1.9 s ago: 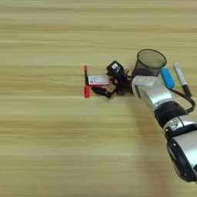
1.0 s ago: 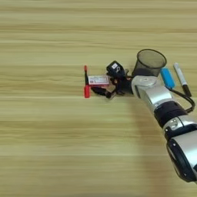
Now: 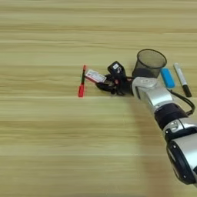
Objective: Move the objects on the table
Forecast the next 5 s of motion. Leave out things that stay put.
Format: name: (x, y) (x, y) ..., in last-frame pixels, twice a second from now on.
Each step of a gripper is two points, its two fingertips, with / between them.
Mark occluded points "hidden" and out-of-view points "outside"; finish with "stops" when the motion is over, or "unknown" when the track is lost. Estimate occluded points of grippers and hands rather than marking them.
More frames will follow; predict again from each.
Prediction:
small red and white box: (95, 77) (106, 74) (123, 78) (127, 81) (127, 81) (125, 81) stops
black two-finger gripper: (96, 84)/(102, 77) (106, 81)/(112, 76) (121, 86)/(128, 80) (124, 88)/(136, 78) (117, 93)/(137, 77) (112, 96)/(136, 76) (109, 89)/(135, 69) (97, 86)/(122, 67) (85, 84)/(109, 65) (76, 83)/(99, 64) (77, 85)/(99, 67)

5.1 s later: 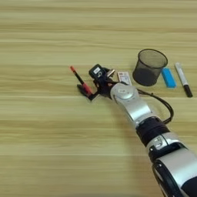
black pen with red caps: (81, 81) (81, 81) (81, 81) (81, 81) (79, 82) (76, 82) (78, 81) (84, 70) (94, 51) (112, 36) (147, 27)
black two-finger gripper: (77, 85)/(99, 67) (76, 86)/(97, 70) (73, 89)/(90, 75) (73, 89)/(87, 78) (75, 88)/(83, 82) (77, 86)/(80, 83) (79, 86)/(82, 83) (86, 75)/(88, 72) (96, 57)/(99, 54) (114, 43)/(117, 41) (147, 32)/(150, 30)

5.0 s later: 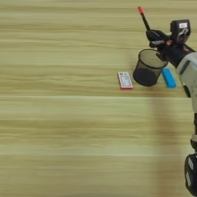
black pen with red caps: (147, 27) (191, 28) (195, 49) (195, 63) (195, 72) (195, 79) (194, 81) stops
black two-finger gripper: (147, 32)/(150, 30) (189, 34)/(193, 32) (195, 53)/(195, 51) (195, 65)/(195, 64) (195, 74)/(195, 73) (192, 80)/(195, 79) (190, 82)/(195, 80) (187, 82)/(195, 77) (185, 76)/(195, 69) (182, 71)/(195, 61) (173, 77)/(195, 66)

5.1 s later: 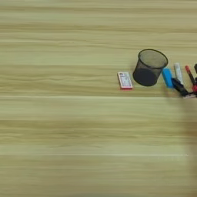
white marker with black cap: (180, 80) (180, 80) (180, 80) (180, 80) (180, 80) (179, 80) (178, 79) (173, 78) (171, 77) (170, 73) (171, 63)
blue rectangular eraser: (168, 78) (168, 78) (168, 78) (168, 78) (168, 78) (168, 78) (168, 78) (166, 79) (165, 79) stops
black two-finger gripper: (172, 78)/(195, 67) (167, 89)/(195, 77) (167, 94)/(195, 81) (164, 93)/(192, 79) (164, 91)/(191, 79) (168, 90)/(189, 82) (172, 90)/(185, 87) (173, 89)/(181, 86) (173, 88)/(177, 85) (172, 84)/(177, 81) (173, 76)/(177, 74)

